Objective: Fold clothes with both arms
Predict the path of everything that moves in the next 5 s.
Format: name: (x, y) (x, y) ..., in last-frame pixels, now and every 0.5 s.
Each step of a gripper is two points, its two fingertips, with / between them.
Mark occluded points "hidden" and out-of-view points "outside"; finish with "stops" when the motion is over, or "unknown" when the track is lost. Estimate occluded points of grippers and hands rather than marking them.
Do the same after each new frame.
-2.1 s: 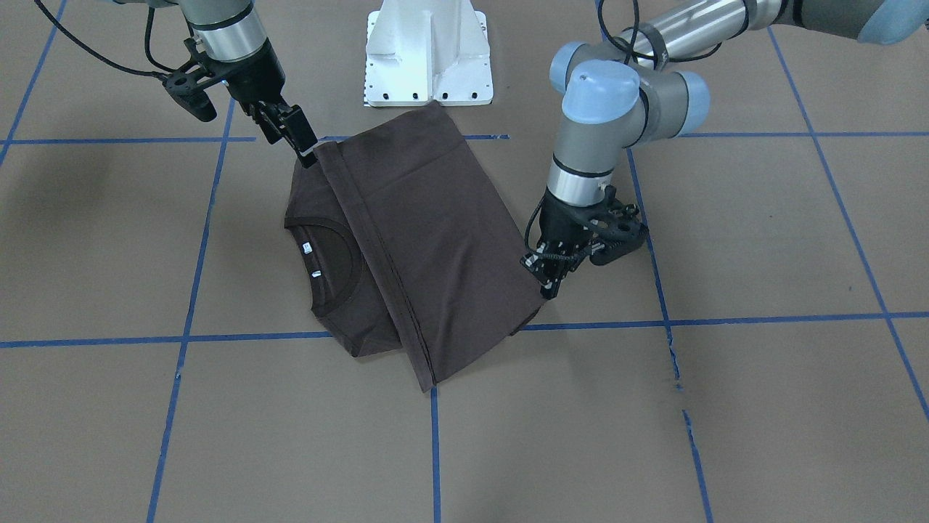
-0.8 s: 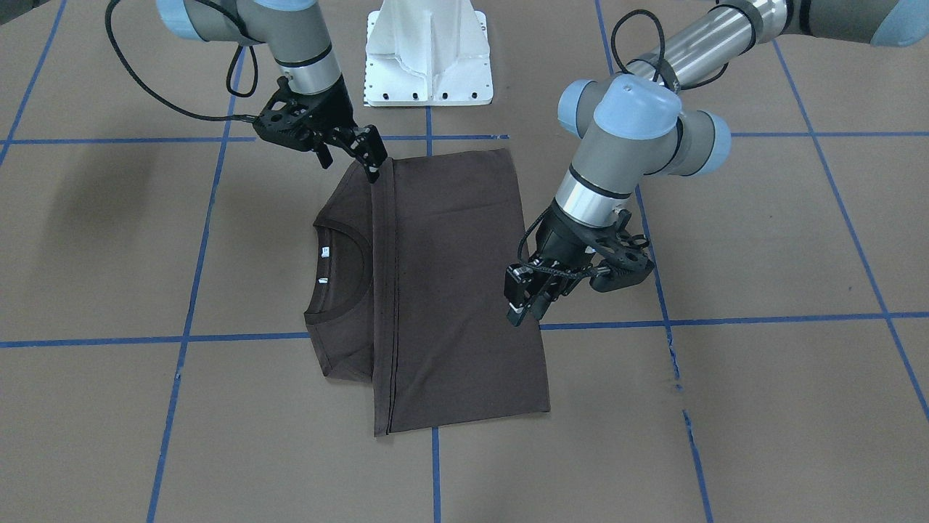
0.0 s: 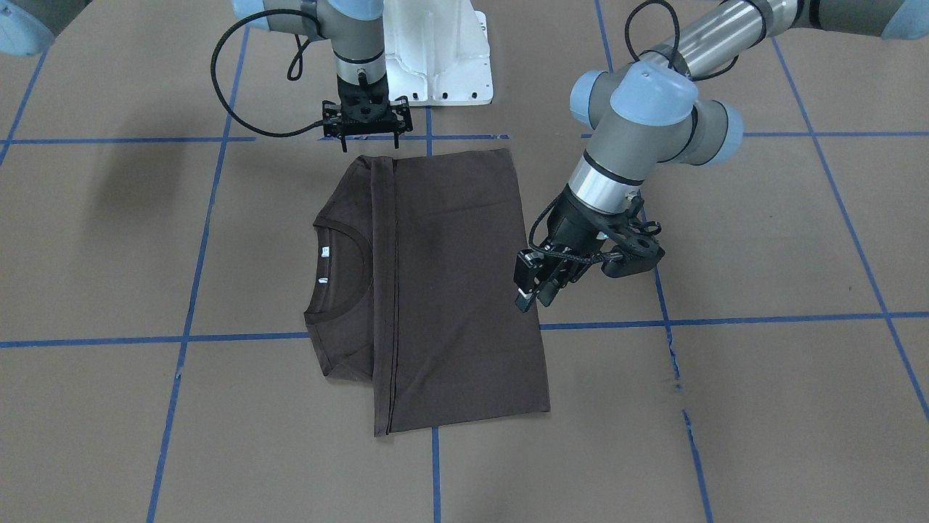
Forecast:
robot's left gripper: (541, 305)/(520, 310) (540, 304)/(519, 309) (540, 304)/(519, 309) (540, 304)/(519, 309) (540, 304)/(519, 309) (537, 303)/(516, 307) (536, 301)/(515, 306) (536, 301)/(515, 306) (534, 297)/(513, 302) (534, 295)/(513, 300) (530, 290)/(509, 294)
robot's right gripper: (395, 149)/(348, 153) (406, 157)/(364, 167) (401, 162)/(375, 169) (397, 162)/(380, 166) (385, 167)/(384, 167) (356, 157)/(355, 157) (359, 146)/(340, 149) (369, 152)/(324, 158) (360, 175)/(314, 181) (316, 170)/(268, 176) (344, 170)/(296, 168)

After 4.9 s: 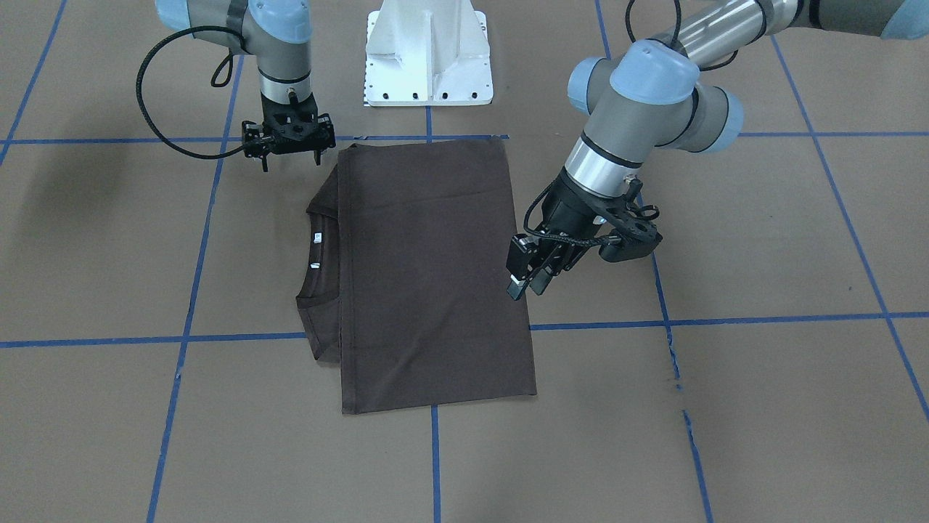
robot's left gripper: (531, 291)/(509, 295) (530, 289)/(508, 293) (529, 289)/(508, 292) (530, 289)/(508, 292) (530, 289)/(508, 293) (530, 290)/(508, 294) (524, 277)/(503, 282) (524, 204)/(507, 208) (522, 168)/(507, 174) (517, 151)/(502, 157) (512, 146)/(501, 150)
robot's right gripper: (340, 168)/(291, 169) (368, 178)/(330, 164) (370, 176)/(343, 160) (367, 175)/(343, 160) (360, 175)/(341, 163) (353, 168)/(352, 167) (357, 159)/(356, 159) (359, 154)/(358, 153) stops

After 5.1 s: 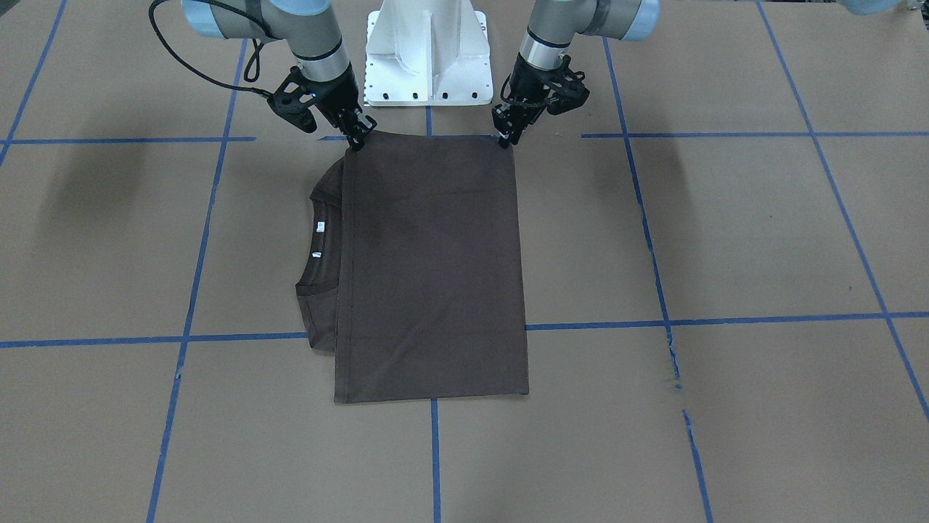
dark brown T-shirt: (418, 269) (417, 267) (417, 266) (414, 238) (416, 244) (419, 267) (420, 285) stops
robot's left gripper: (511, 146)/(501, 150) (505, 147)/(504, 148) (497, 137)/(497, 138) (492, 101)/(491, 101) (491, 114)/(491, 114) (507, 189)/(507, 189) (528, 303)/(526, 303) (591, 344)/(545, 353) (648, 301)/(597, 297) (829, 268)/(771, 252) outside
robot's right gripper: (359, 150)/(358, 149) (356, 150)/(355, 149) (356, 148)/(355, 148) (347, 124)/(346, 123) (332, 148)/(331, 147) (337, 212)/(336, 211) (351, 329)/(348, 327) (340, 401)/(302, 377) (225, 391)/(183, 366) (13, 354)/outside outside

